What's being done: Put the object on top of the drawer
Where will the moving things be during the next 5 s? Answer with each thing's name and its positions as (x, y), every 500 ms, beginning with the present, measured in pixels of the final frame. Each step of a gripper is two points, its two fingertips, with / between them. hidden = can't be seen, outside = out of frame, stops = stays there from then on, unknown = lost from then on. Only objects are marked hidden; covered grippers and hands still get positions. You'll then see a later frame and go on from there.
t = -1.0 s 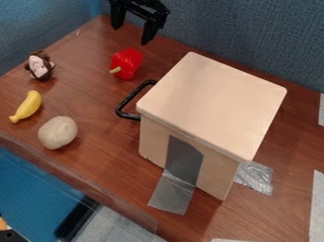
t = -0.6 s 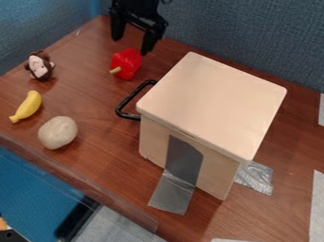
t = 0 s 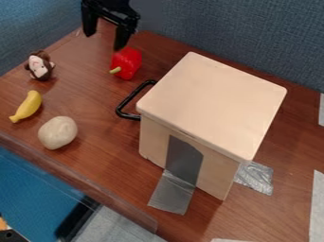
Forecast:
brown plush monkey toy: (39, 65) (39, 65) (39, 65) (39, 65) (39, 65) (39, 65) (39, 65) (40, 64) (51, 51) (82, 30) (148, 41)
black robot gripper: (89, 36)/(117, 50) (79, 50)/(108, 65) (70, 55)/(98, 71) (53, 54)/(83, 68) (37, 52)/(67, 65) (23, 52)/(54, 65) (19, 62)/(49, 74) (22, 71)/(49, 79) (38, 61)/(58, 66) (71, 41)/(89, 47) (137, 52)/(154, 59)

